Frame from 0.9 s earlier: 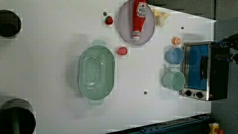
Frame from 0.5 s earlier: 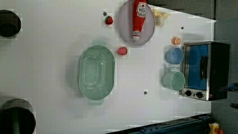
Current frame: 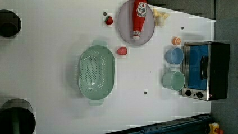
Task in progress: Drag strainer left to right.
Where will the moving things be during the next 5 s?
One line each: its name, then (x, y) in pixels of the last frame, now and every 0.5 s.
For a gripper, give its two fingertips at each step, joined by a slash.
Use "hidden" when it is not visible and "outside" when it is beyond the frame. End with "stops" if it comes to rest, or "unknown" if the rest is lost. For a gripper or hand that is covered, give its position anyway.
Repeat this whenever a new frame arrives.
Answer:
green oval strainer: (96, 73) (96, 73) (96, 73) (96, 73) (99, 75) (101, 75) (113, 73) (125, 71) (141, 71) (150, 69) (156, 68)
pinkish-red toy strawberry: (122, 51) (122, 51) (122, 51) (122, 51) (122, 51) (122, 51) hidden hidden (128, 47) stops
black robot gripper: outside (131, 78)/(143, 94) (115, 77)/(124, 95) (99, 72)/(104, 91) (103, 69)/(105, 87) (105, 67)/(107, 84) (116, 65)/(118, 82) (128, 63)/(128, 79) (141, 63)/(142, 79) (151, 63)/(152, 78) (157, 63)/(159, 78)

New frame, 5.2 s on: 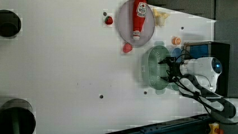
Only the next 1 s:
black robot gripper: (158, 63)/(161, 78) (163, 63)/(170, 76) (200, 60)/(206, 76)

